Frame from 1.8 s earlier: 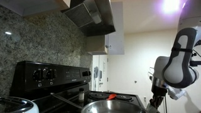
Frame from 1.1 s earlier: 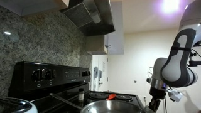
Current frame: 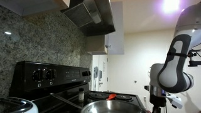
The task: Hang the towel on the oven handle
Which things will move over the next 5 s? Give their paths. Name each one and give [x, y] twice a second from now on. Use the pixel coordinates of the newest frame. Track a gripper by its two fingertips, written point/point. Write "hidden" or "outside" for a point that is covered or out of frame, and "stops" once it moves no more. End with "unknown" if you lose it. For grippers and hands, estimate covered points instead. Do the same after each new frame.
gripper: outside outside outside outside outside outside outside [153, 110]/outside [156, 108]/outside stops

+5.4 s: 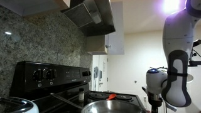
gripper: [156, 111]/outside [156, 110]/outside [155, 105]/outside [153, 107]/outside [154, 112]/outside [154, 112]/outside [153, 100]/[150, 108] [152, 97]/[149, 105] [144, 83]/[141, 91] [141, 75]/[139, 84] [163, 83]/[164, 92]

